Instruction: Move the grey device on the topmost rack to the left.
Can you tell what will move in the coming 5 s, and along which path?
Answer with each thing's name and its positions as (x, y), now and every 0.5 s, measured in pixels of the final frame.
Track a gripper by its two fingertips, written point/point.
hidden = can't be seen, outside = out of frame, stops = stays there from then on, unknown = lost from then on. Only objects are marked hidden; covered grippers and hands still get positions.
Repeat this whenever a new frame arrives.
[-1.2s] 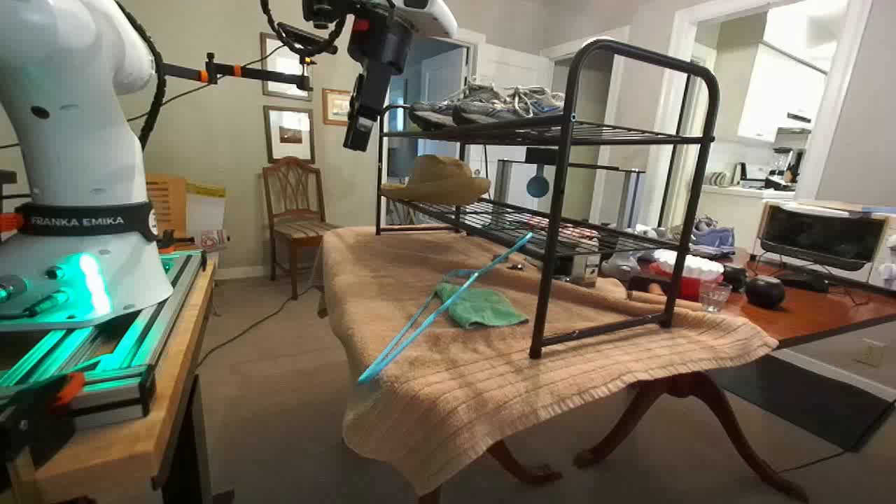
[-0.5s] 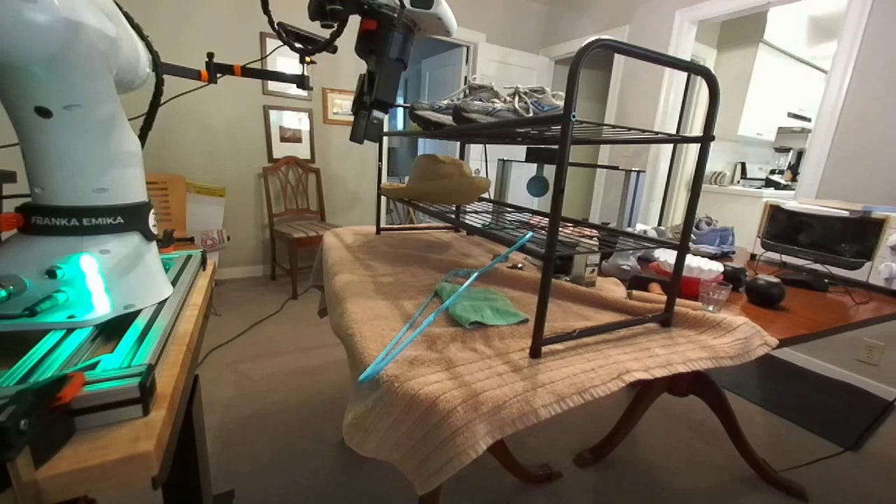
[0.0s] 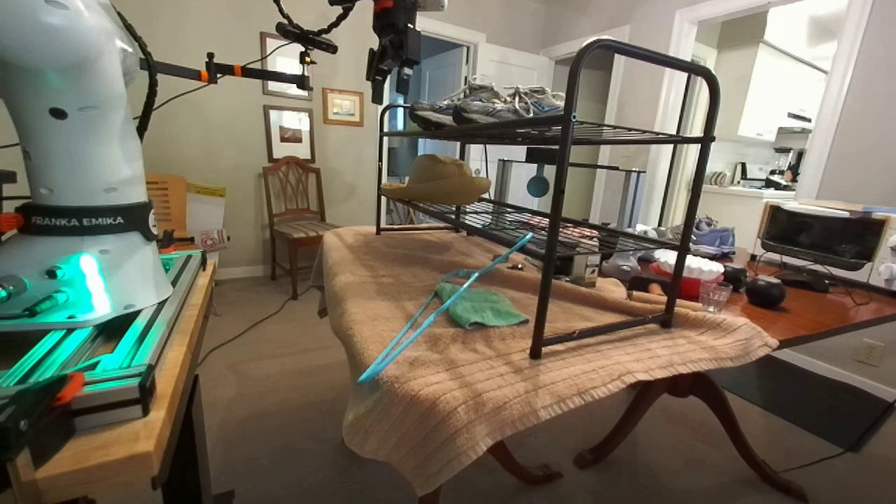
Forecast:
gripper: (402, 95)/(378, 105) (419, 63)/(400, 71) (416, 63)/(408, 70) (418, 63)/(409, 68) (419, 79)/(414, 81) (437, 95)/(437, 95) (441, 104)/(441, 104) (440, 111)/(440, 111) stops

